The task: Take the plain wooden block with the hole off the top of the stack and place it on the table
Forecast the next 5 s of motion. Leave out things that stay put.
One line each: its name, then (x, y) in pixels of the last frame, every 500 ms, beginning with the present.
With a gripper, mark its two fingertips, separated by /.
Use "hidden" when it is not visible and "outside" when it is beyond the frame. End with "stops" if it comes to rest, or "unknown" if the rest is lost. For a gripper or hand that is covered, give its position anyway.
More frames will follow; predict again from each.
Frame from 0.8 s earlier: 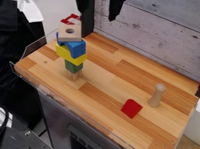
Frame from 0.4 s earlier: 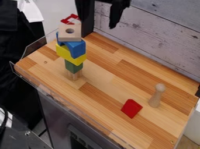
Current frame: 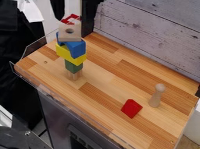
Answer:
wooden block with hole: (70, 33) (70, 33) (70, 33) (70, 33) (70, 33) (70, 33) (70, 33) (70, 33) (69, 32) (92, 10) (114, 35)
black robot gripper: (60, 20)/(89, 21) (54, 20)/(84, 19) (53, 24)/(83, 20) (51, 27)/(81, 24) (52, 32)/(81, 28) (54, 35)/(83, 32) (55, 37)/(84, 35) (55, 40)/(84, 38) (55, 39)/(82, 38) (77, 17)/(106, 19) (100, 40)/(126, 44)

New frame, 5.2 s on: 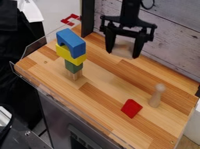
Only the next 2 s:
wooden block with hole: (123, 50) (124, 64) (133, 77) (140, 78) (140, 79)
black robot gripper: (109, 53)/(134, 58) (110, 67)/(133, 74) (120, 78)/(142, 86) (127, 77)/(148, 85) (125, 61)/(150, 69)

